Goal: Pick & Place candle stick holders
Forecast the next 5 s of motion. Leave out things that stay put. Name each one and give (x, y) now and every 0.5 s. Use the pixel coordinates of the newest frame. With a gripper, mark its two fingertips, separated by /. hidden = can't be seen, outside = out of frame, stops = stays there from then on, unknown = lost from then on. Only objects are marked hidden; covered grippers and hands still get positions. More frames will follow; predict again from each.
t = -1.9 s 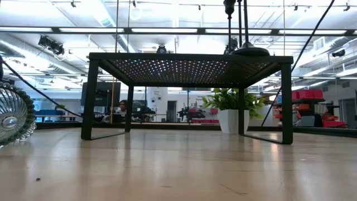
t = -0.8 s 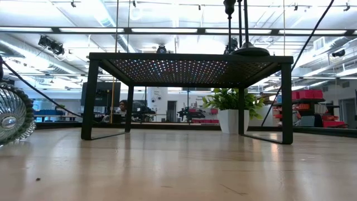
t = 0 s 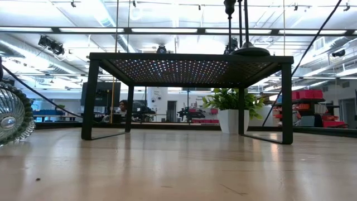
pink ribbed glass candle holder: hidden hidden (141, 18) (138, 44) (139, 52) (142, 54) stops
robot's left gripper: outside outside (151, 9)/(151, 3) (145, 49)/(147, 45) (145, 57)/(147, 53) (148, 59)/(150, 56) (146, 64)/(151, 55) (148, 55)/(152, 45) (147, 55)/(153, 44) (149, 43)/(153, 28) (133, 6)/outside

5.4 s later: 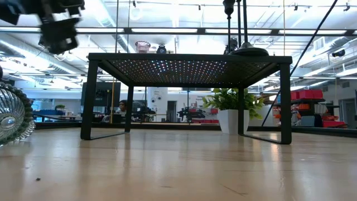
pale green ribbed glass candle holder: (4, 114) (4, 114) (4, 114) (4, 114) (10, 115) (14, 116) (14, 116) (10, 115) (10, 115) (10, 115) (13, 115)
robot's left gripper: (81, 18)/outside (24, 49)/outside outside outside outside outside outside outside outside outside (87, 18)/(89, 11)

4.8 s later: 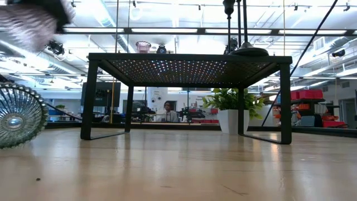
pink ribbed glass candle holder: (36, 20) (67, 27) (99, 34) (118, 39) (127, 41) (137, 44) (139, 45) (139, 45) stops
robot's left gripper: (60, 37)/(63, 29) (102, 2)/outside (114, 33)/(119, 29) (136, 40)/(141, 36) (150, 53)/(155, 50) (150, 50)/(155, 47) (148, 53)/(157, 47) (147, 54)/(156, 49) (143, 48)/(152, 43) (135, 27)/(144, 19) outside

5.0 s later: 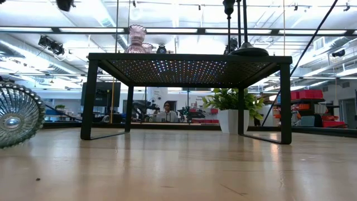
pale green ribbed glass candle holder: (12, 115) (13, 115) (12, 115) (12, 115) (25, 116) (45, 116) (64, 117) (79, 118) (77, 117) (56, 117) (35, 116)
robot's left gripper: outside outside (36, 39)/(6, 9) outside outside/(19, 66) outside/(30, 107) outside/(34, 136) outside/(31, 113) (69, 81)/(94, 63) (73, 105)/(102, 91) (46, 128)/(81, 116)

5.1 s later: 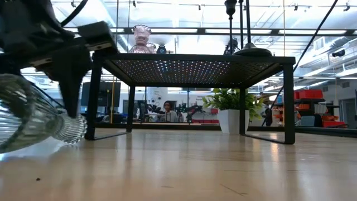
pale green ribbed glass candle holder: (31, 116) hidden hidden (8, 89) hidden hidden hidden hidden (152, 1) (139, 3) (133, 23)
robot's left gripper: (36, 129)/(72, 117) outside outside outside (28, 49)/(38, 41) outside outside outside outside outside (153, 13)/(156, 5)

